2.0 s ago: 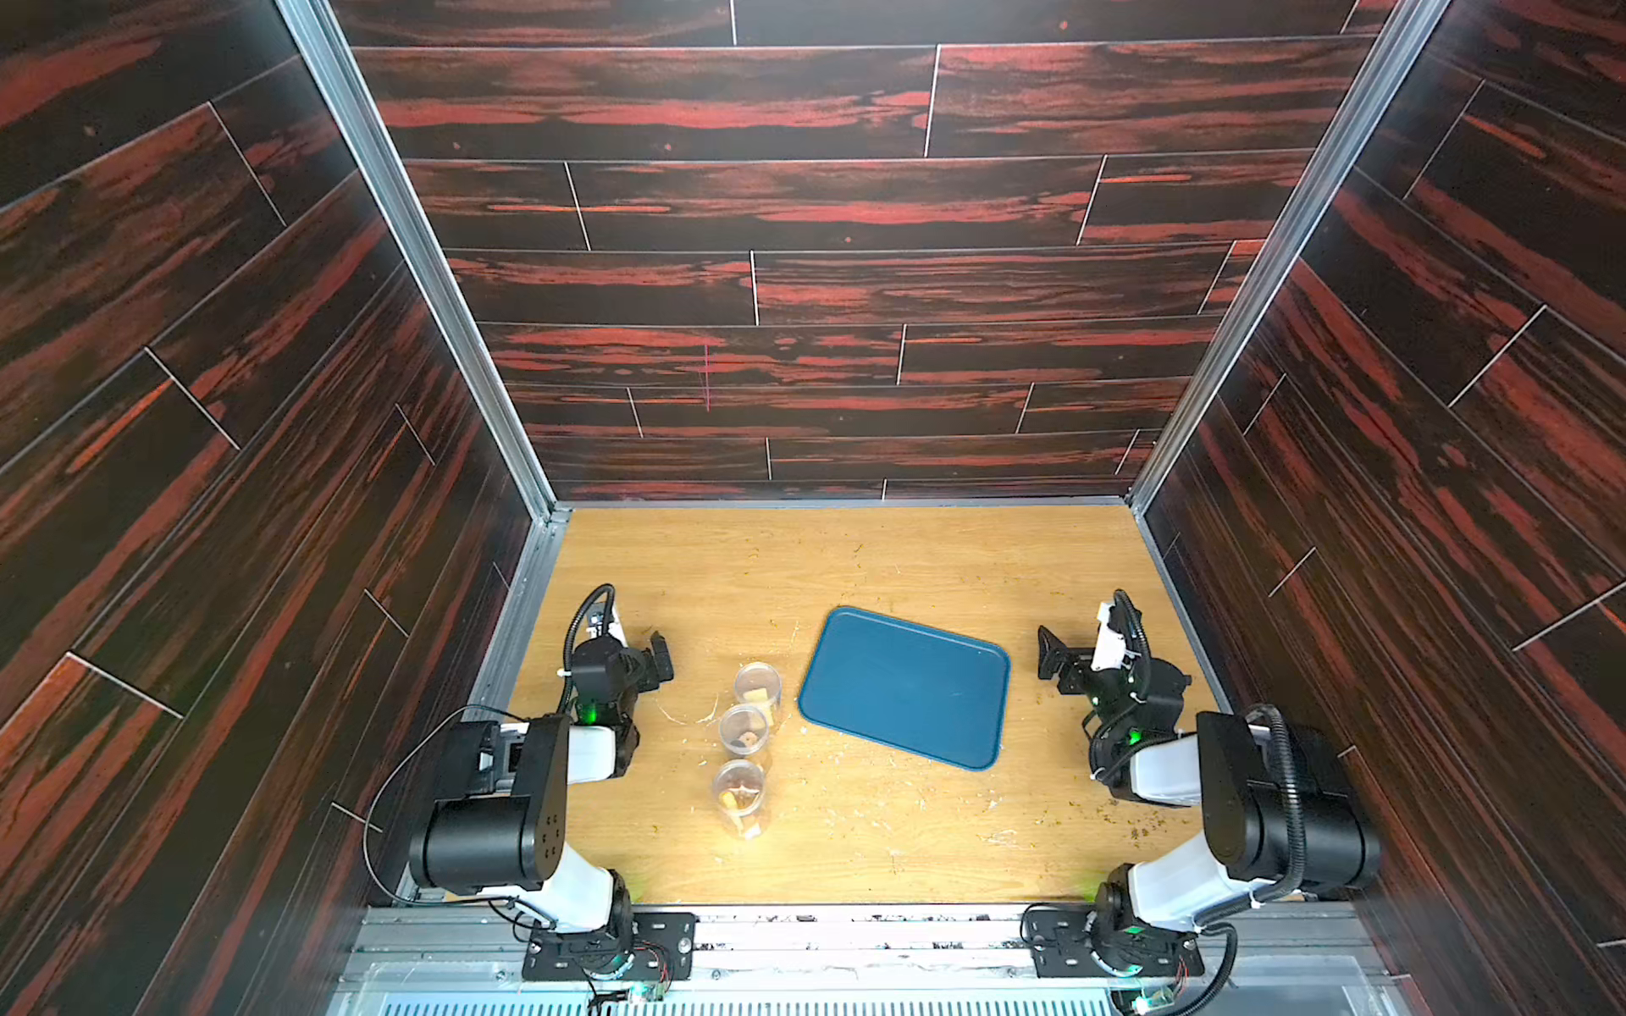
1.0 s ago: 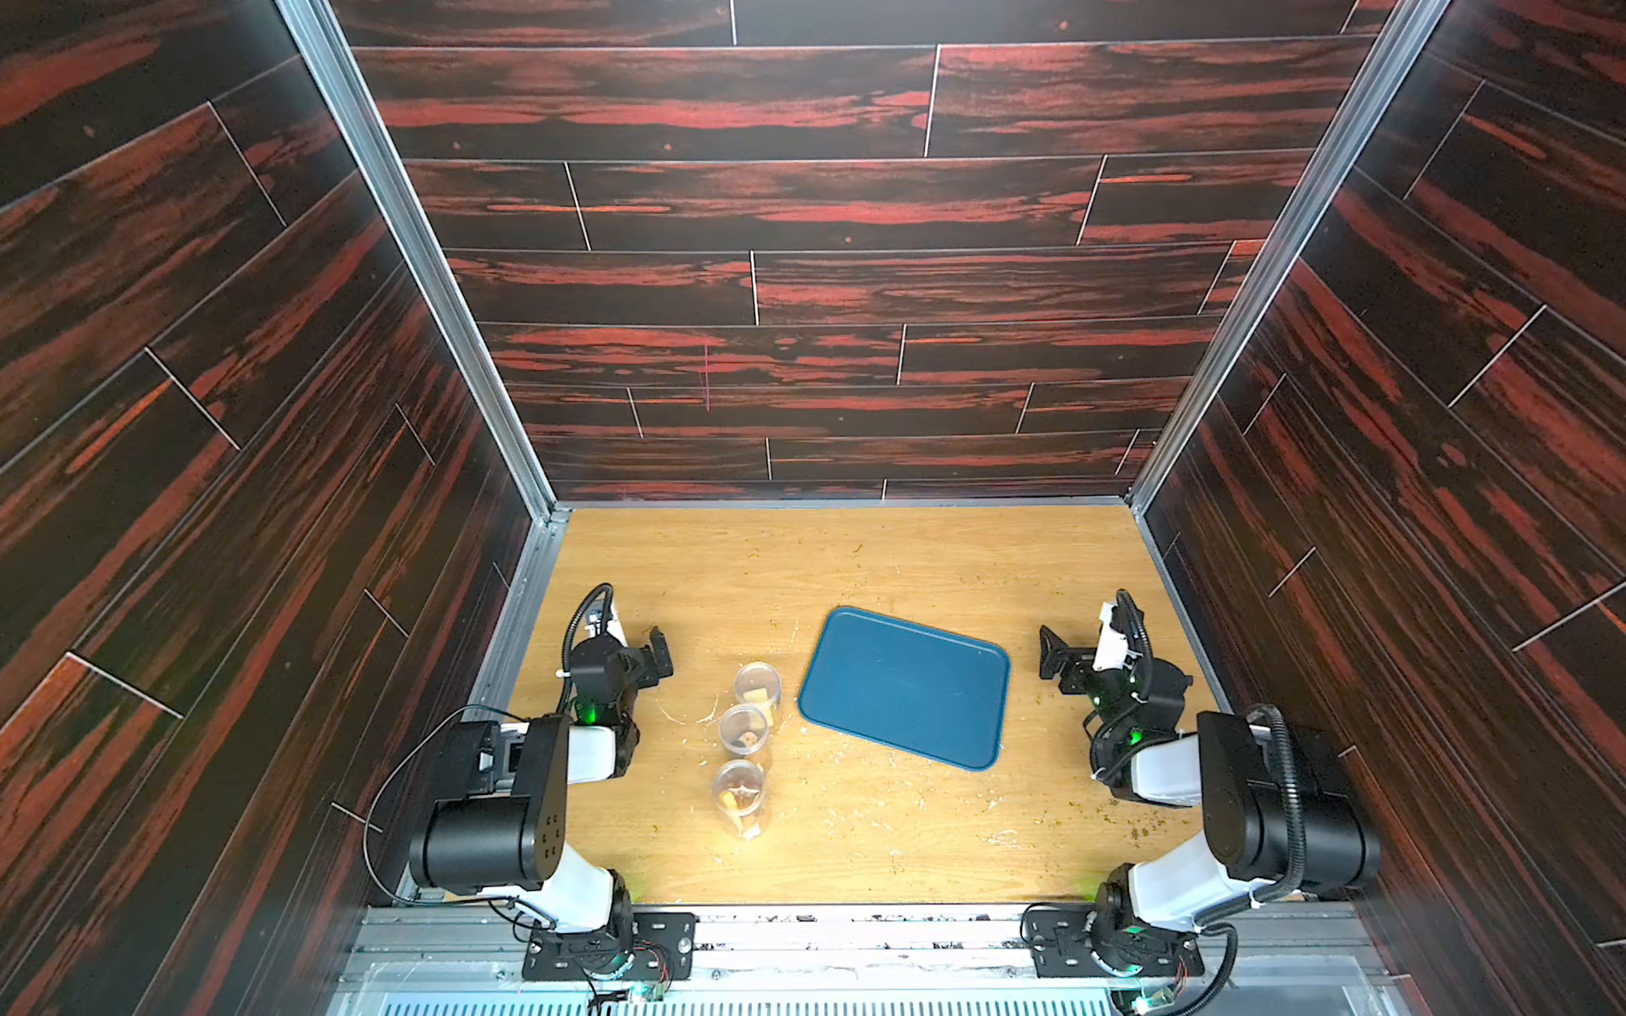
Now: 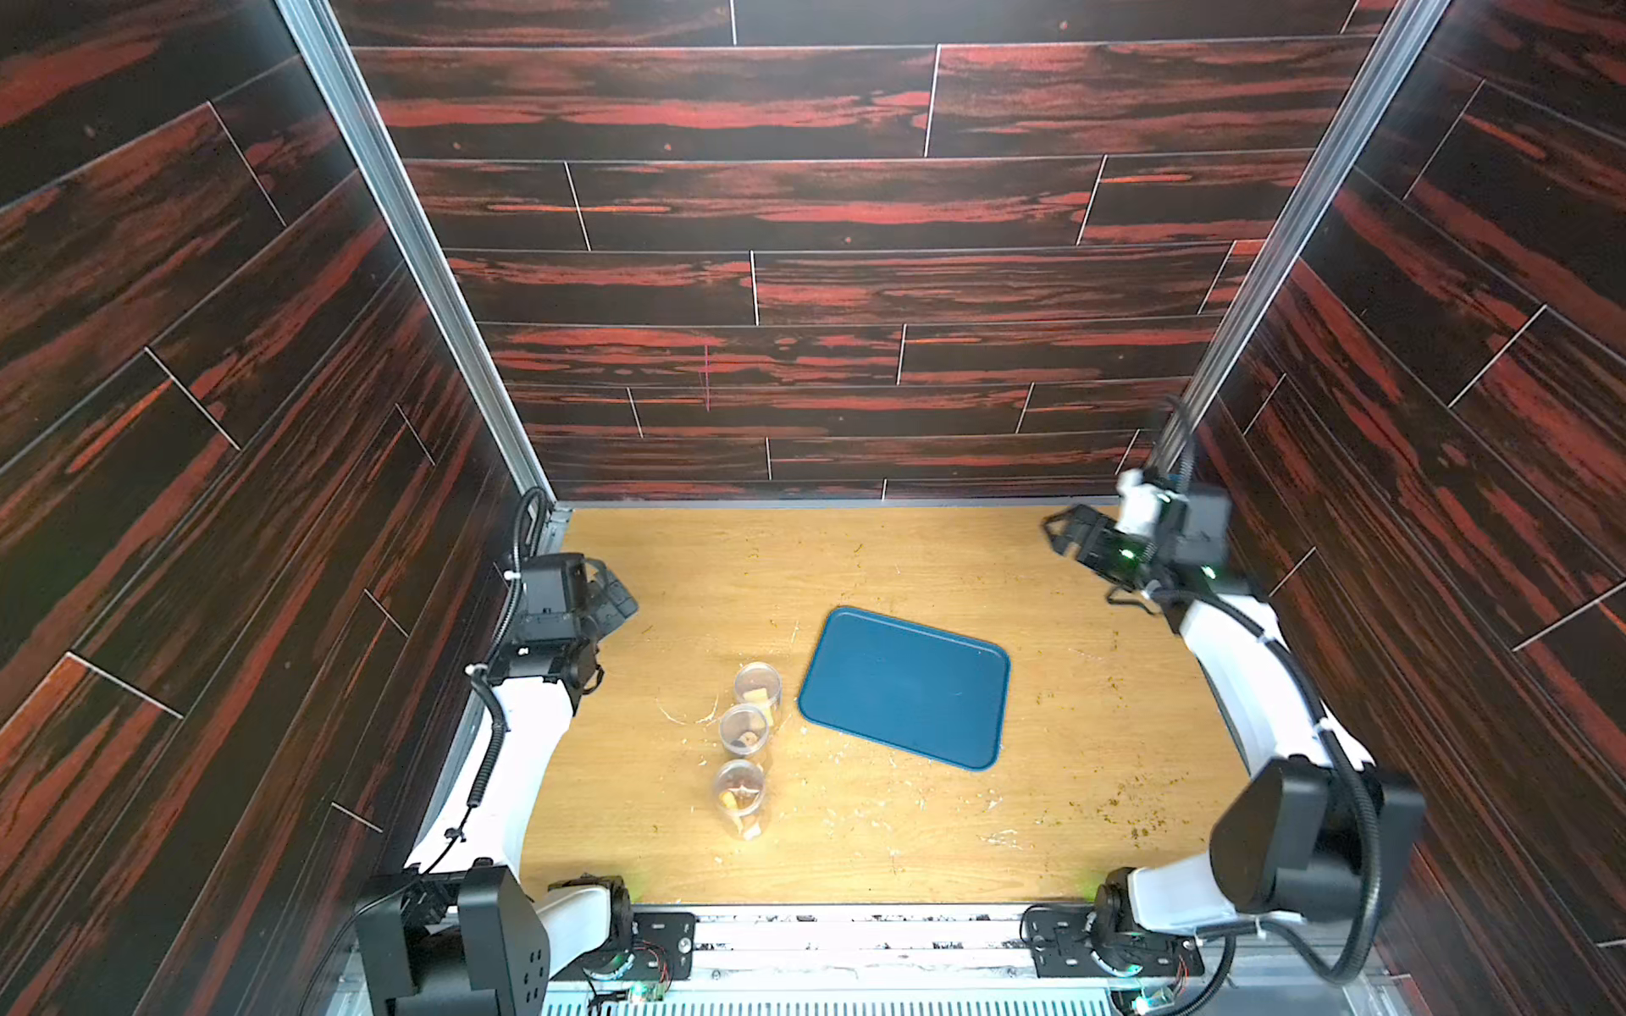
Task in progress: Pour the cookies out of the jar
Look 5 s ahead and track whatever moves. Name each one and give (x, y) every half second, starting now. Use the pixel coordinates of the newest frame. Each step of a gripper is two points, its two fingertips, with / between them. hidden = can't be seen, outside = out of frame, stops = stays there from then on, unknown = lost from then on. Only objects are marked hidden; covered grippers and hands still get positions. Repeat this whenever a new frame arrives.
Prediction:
clear plastic cookie jar: (757, 696) (757, 696) (757, 696) (757, 696) (757, 696) (757, 696) (757, 696) (762, 692) (770, 685) (800, 653) (876, 652)
clear round jar lid: (757, 681) (757, 681) (757, 681) (757, 681) (757, 681) (757, 681) (757, 681) (762, 675) (770, 665) (810, 631) (901, 638)
round pink cookie: (757, 706) (757, 706) (757, 706) (757, 706) (757, 706) (757, 706) (757, 706) (761, 705) (768, 704) (790, 674) (852, 659)
robot's left gripper: (556, 626)/(612, 586) (600, 670)/(659, 634) (603, 715)/(658, 672) (594, 722)/(648, 677) (588, 737)/(645, 692) (583, 746)/(641, 701) (581, 748)/(639, 702) (582, 748)/(640, 702) (582, 748)/(640, 702) (602, 722)/(653, 675) (677, 657)/(708, 609)
robot's right gripper: (1049, 518)/(1096, 545) (931, 574)/(982, 588) (793, 639)/(850, 636) (744, 653)/(804, 643) (719, 676)/(780, 662) (722, 684)/(783, 669) (730, 683)/(788, 667) (739, 679)/(781, 668) (745, 673)/(785, 663) (778, 618)/(818, 618) (902, 630)/(934, 649)

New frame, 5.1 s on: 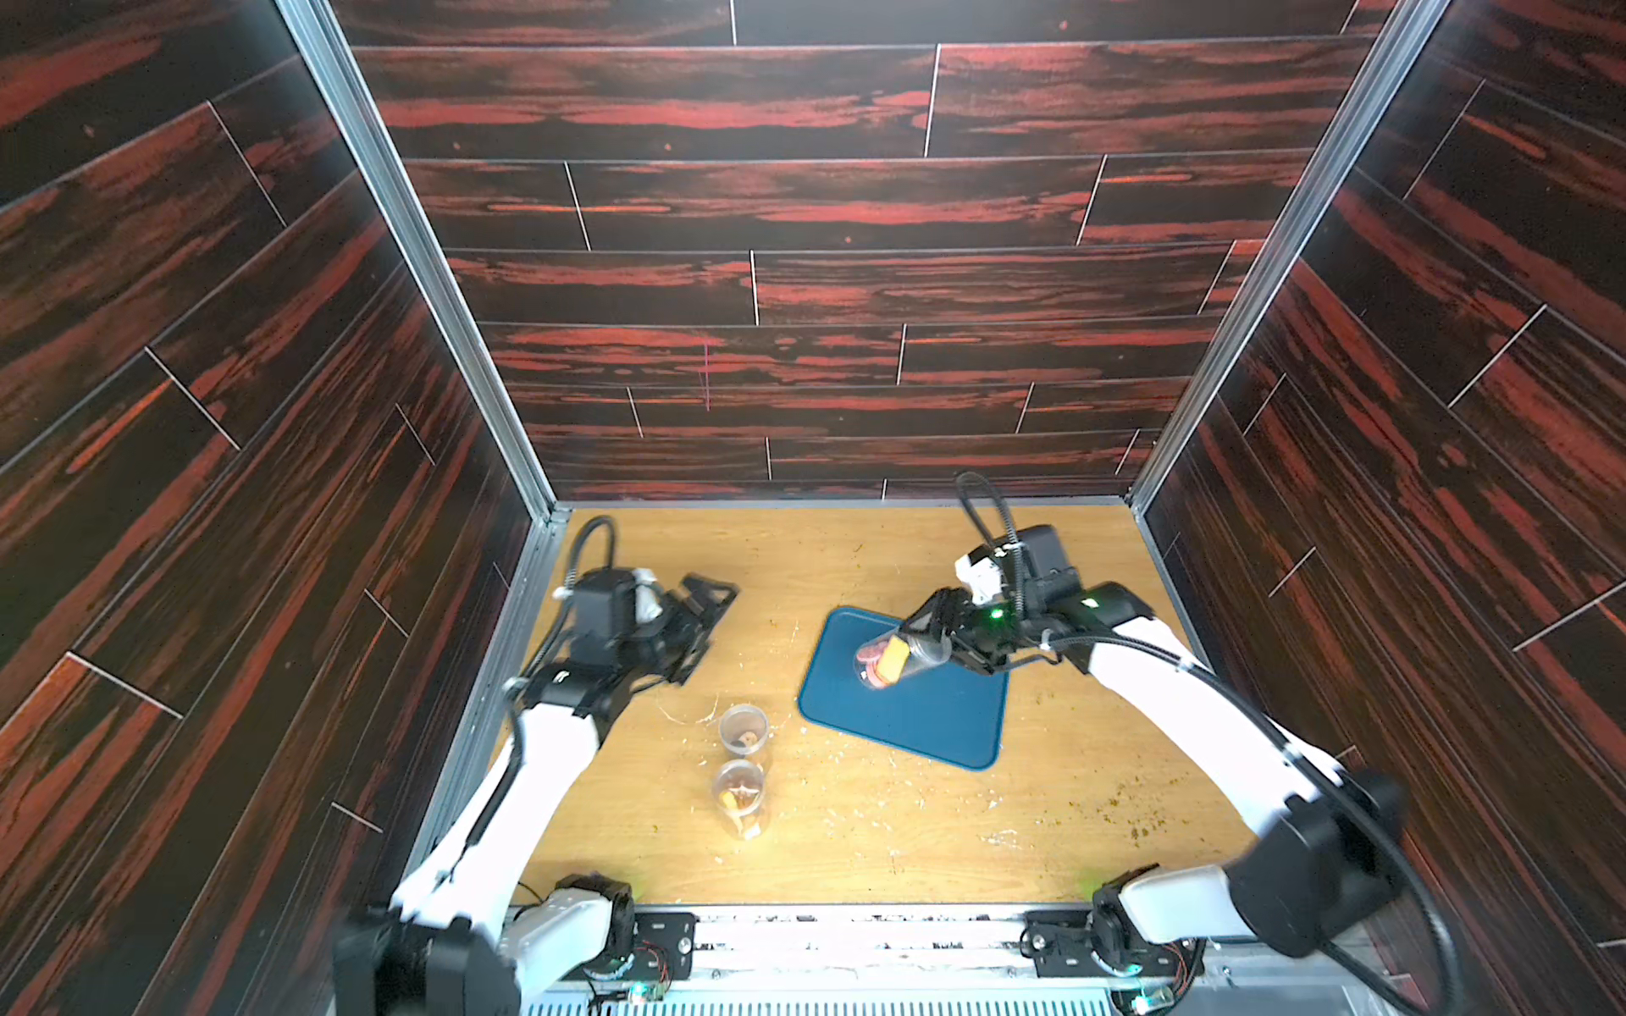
clear plastic cookie jar: (899, 655) (891, 610) (883, 587) (881, 582) (879, 587) stops
clear round jar lid: (930, 645) (928, 609) (922, 589) (921, 584) (917, 589) (910, 592) stops
round pink cookie: (871, 658) (857, 603) (850, 577) stops
robot's left gripper: (710, 640)/(737, 591) (792, 608)/(785, 548) (857, 607)/(841, 548) (855, 601)/(836, 544) (864, 594)/(844, 538) (870, 591)/(853, 537) (870, 591)/(855, 543) (859, 590)/(842, 540) (855, 591)/(841, 550) stops
robot's right gripper: (908, 626)/(937, 647) (910, 579)/(926, 605) (906, 558)/(919, 584) (905, 555)/(920, 579) (901, 558)/(917, 583) (895, 562)/(910, 585) (889, 564)/(904, 587) stops

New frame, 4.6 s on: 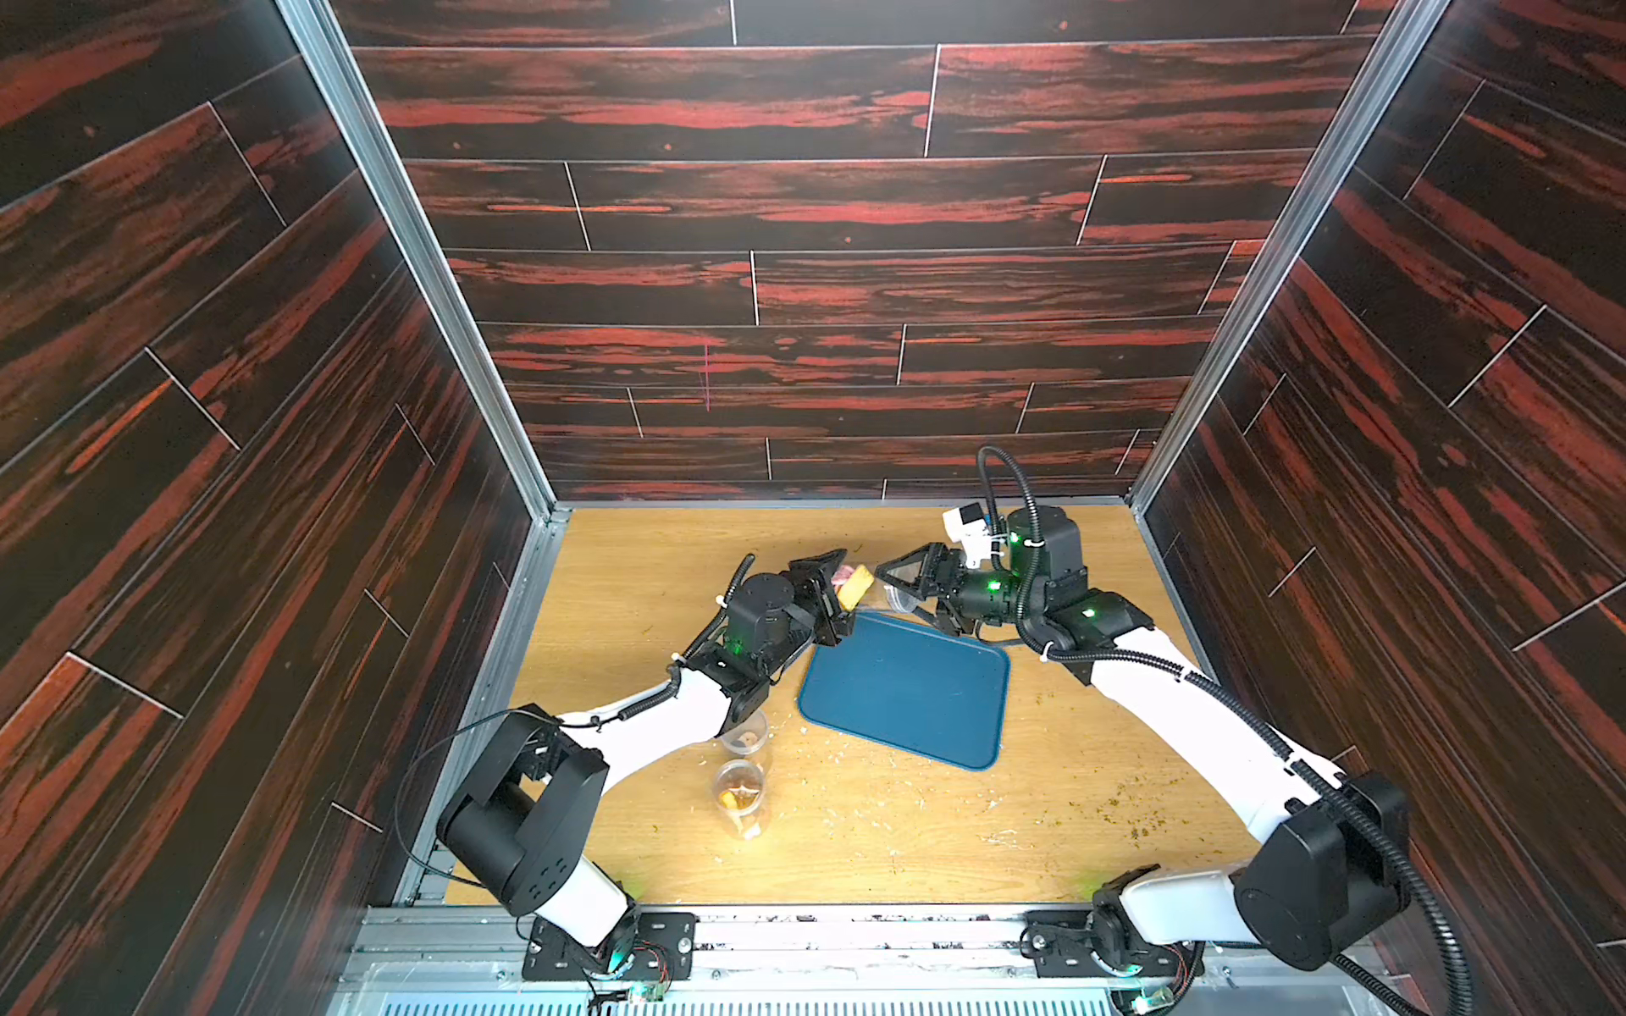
robot's right gripper: (881, 570)/(901, 595) (878, 563)/(905, 594) (883, 575)/(907, 600) (883, 577)/(904, 598) (882, 586)/(905, 596) (893, 612)/(916, 595) (891, 625)/(917, 588) (917, 535)/(949, 548) (910, 567)/(940, 612) (888, 574)/(914, 615) (888, 572)/(910, 609)

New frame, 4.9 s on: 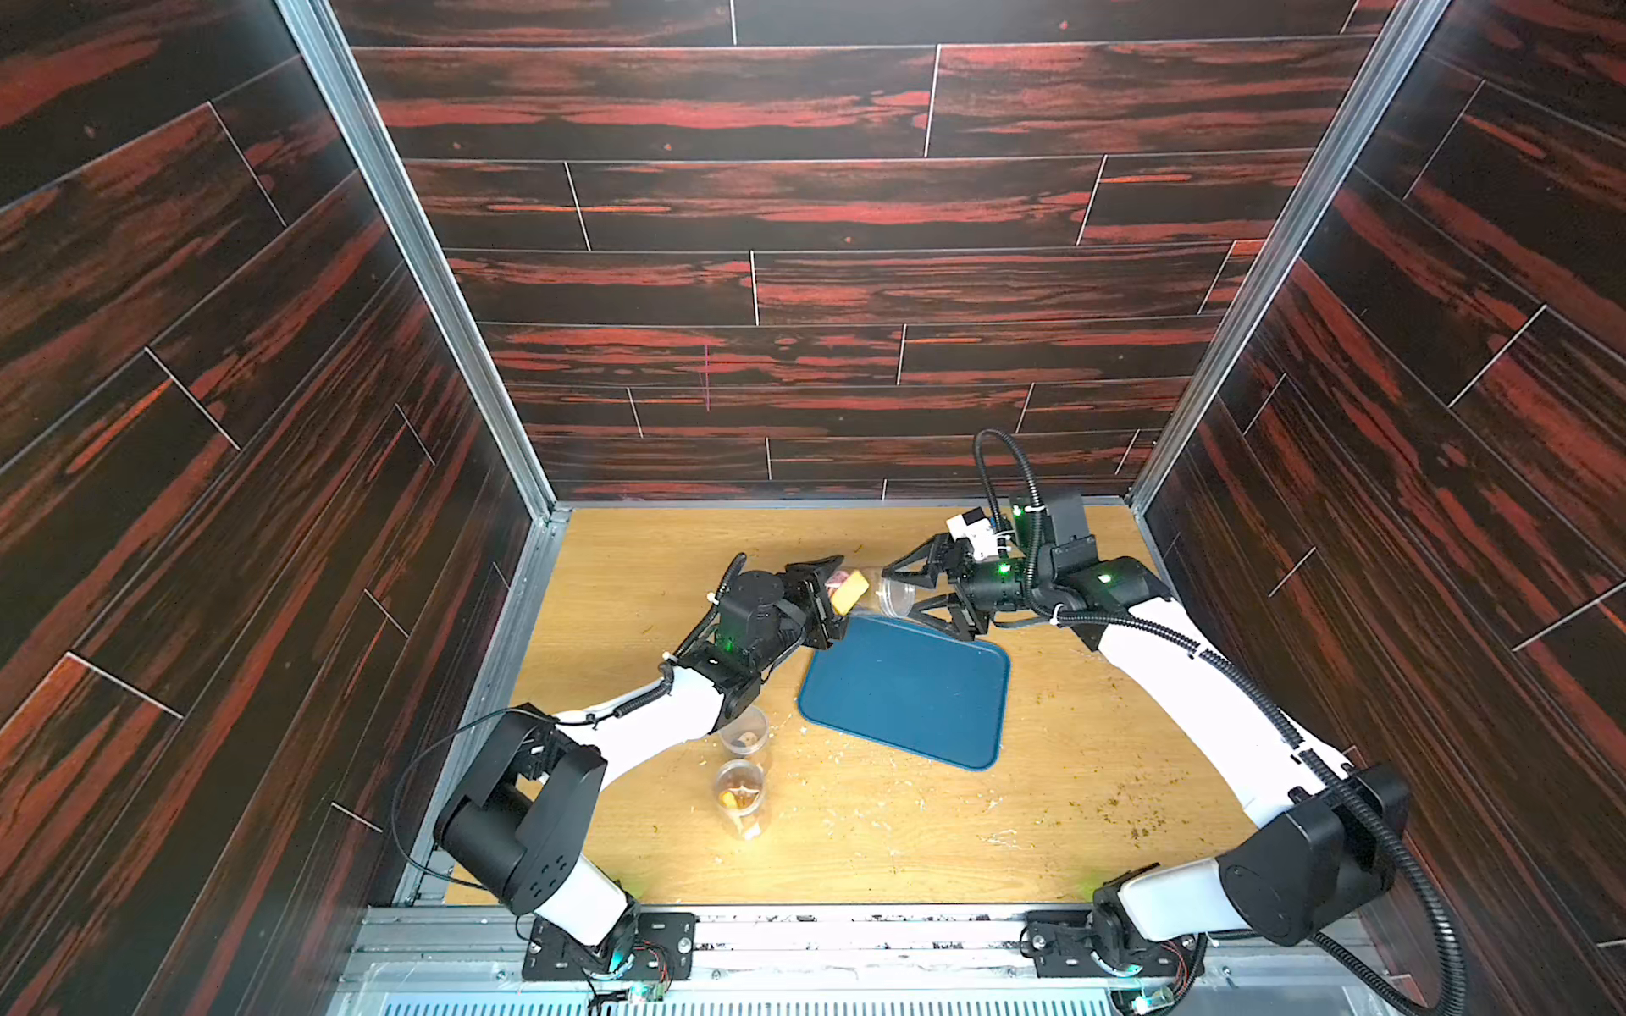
clear plastic cookie jar: (864, 594) (864, 594) (864, 594) (861, 589) (859, 592) (851, 589) (853, 588) (851, 588) (847, 589) (842, 594) (830, 608)
clear round jar lid: (899, 594) (898, 596) (897, 597) (897, 592) (899, 589) (920, 587) (1004, 604) (1037, 649) (1039, 690) (1034, 704) (1034, 704)
round pink cookie: (841, 579) (840, 579) (838, 579) (836, 574) (833, 582) (823, 579) (823, 578) (821, 578) (816, 581) (813, 586) (804, 596)
robot's left gripper: (851, 595)/(841, 558) (851, 595)/(840, 558) (850, 595)/(839, 558) (850, 589)/(838, 553) (847, 596)/(837, 559) (836, 594)/(825, 557) (836, 593)/(825, 556) (834, 593)/(824, 556) (828, 594)/(817, 556) (824, 602)/(813, 564) (803, 613)/(802, 577)
robot's right gripper: (888, 572)/(910, 609) (883, 575)/(905, 611) (881, 580)/(901, 610) (883, 583)/(907, 600) (889, 606)/(913, 593) (905, 607)/(928, 577) (1001, 590)/(1037, 596) (1025, 674)/(1062, 696) (1029, 692)/(1067, 714) (1028, 686)/(1074, 710) (1023, 608)/(1060, 639)

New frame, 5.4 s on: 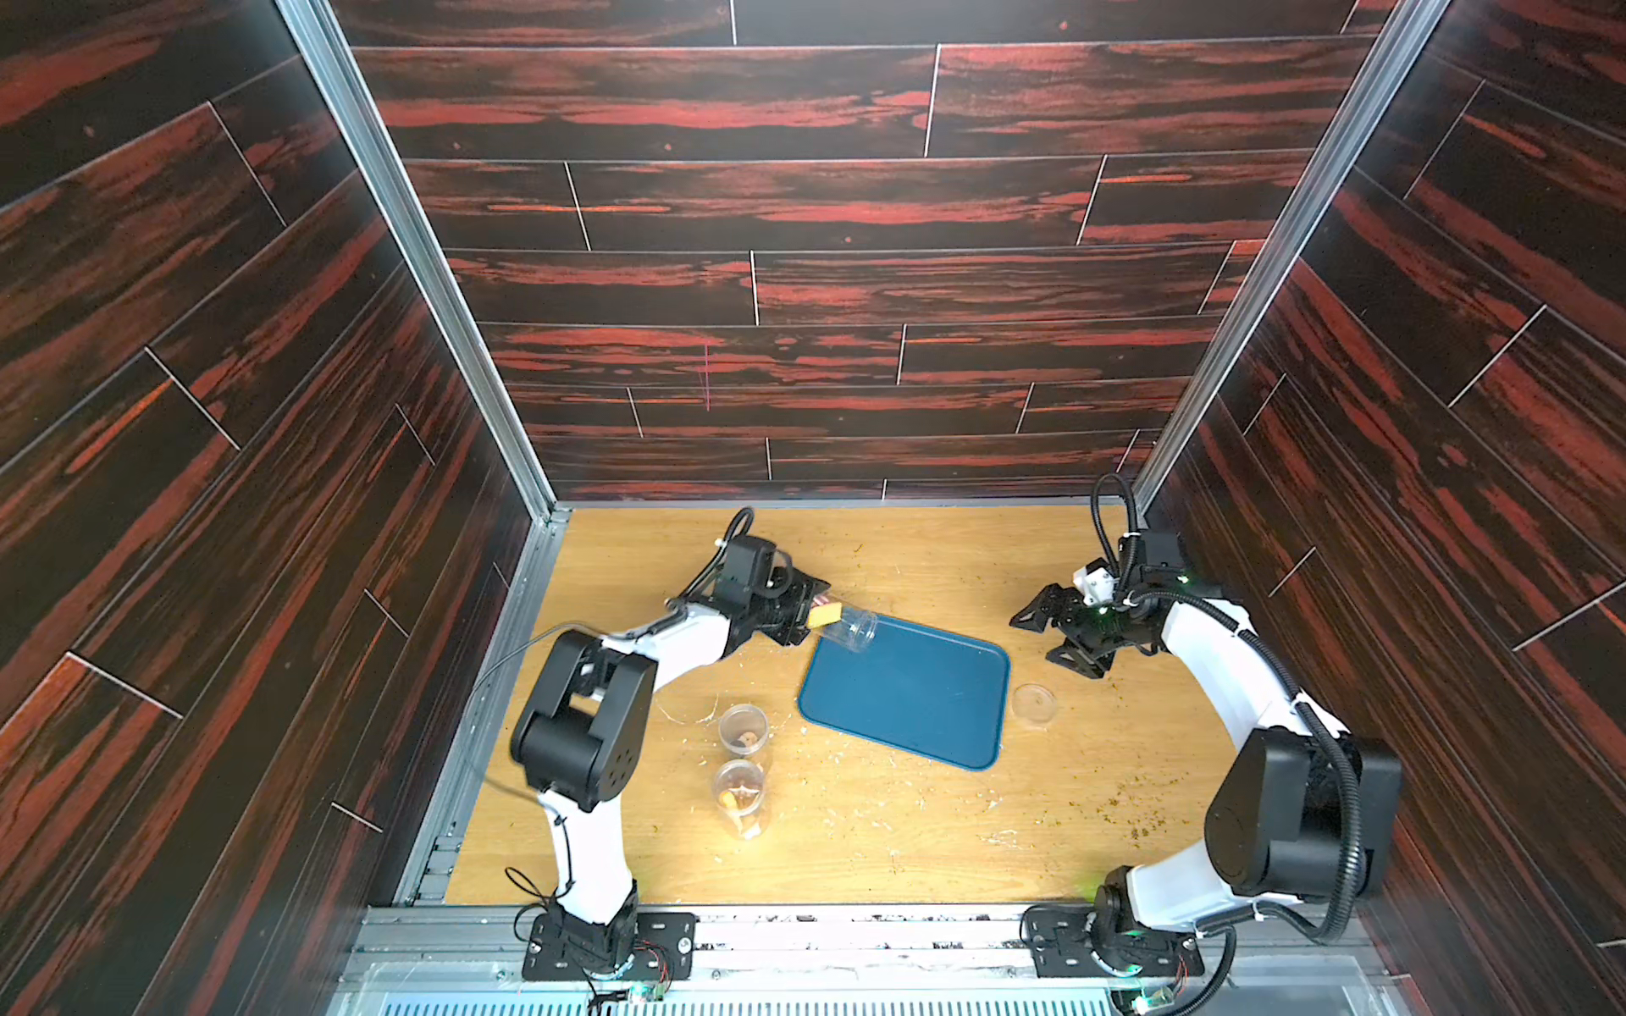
clear plastic cookie jar: (838, 620) (851, 634) (859, 642) (854, 641) (855, 642) (861, 639) (868, 634) (874, 633) (880, 635) stops
round pink cookie: (821, 605) (842, 615) (854, 624) (849, 624) (850, 627) (857, 627) (865, 627) (871, 628) (877, 632) (881, 657) (884, 698)
robot's left gripper: (816, 618)/(827, 585) (826, 628)/(846, 601) (837, 625)/(861, 603) (832, 623)/(858, 603) (835, 618)/(865, 601) (838, 610)/(870, 597) (851, 587)/(885, 579) (856, 591)/(891, 589) (868, 592)/(904, 594) stops
robot's right gripper: (1016, 622)/(1052, 654) (1011, 621)/(1046, 652) (1003, 629)/(1037, 658) (985, 640)/(1019, 664) (944, 655)/(980, 660) (944, 659)/(979, 661) (947, 663)/(983, 662) stops

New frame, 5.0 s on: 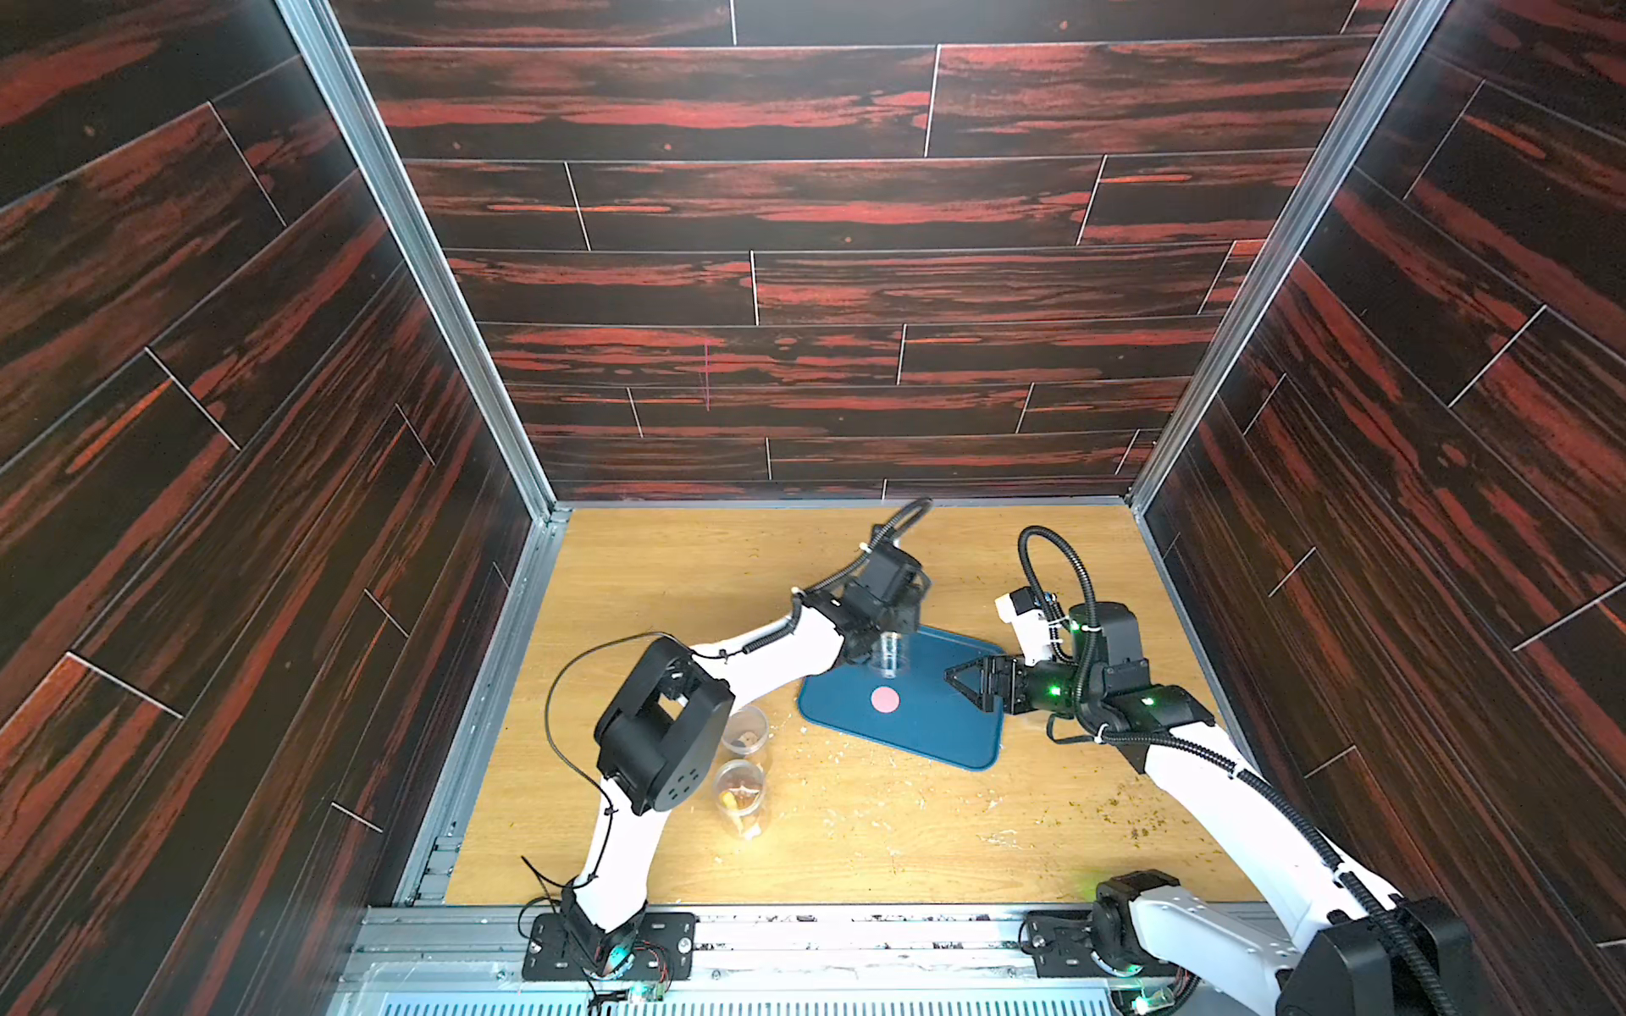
robot's right gripper: (948, 674)/(983, 670) (948, 674)/(983, 669) (946, 675)/(981, 671) (945, 674)/(980, 669) (945, 673)/(980, 669) (946, 666)/(981, 662) (946, 665)/(981, 659) (946, 666)/(981, 660) (927, 673)/(962, 657) (913, 649)/(947, 624) (912, 649)/(947, 623)

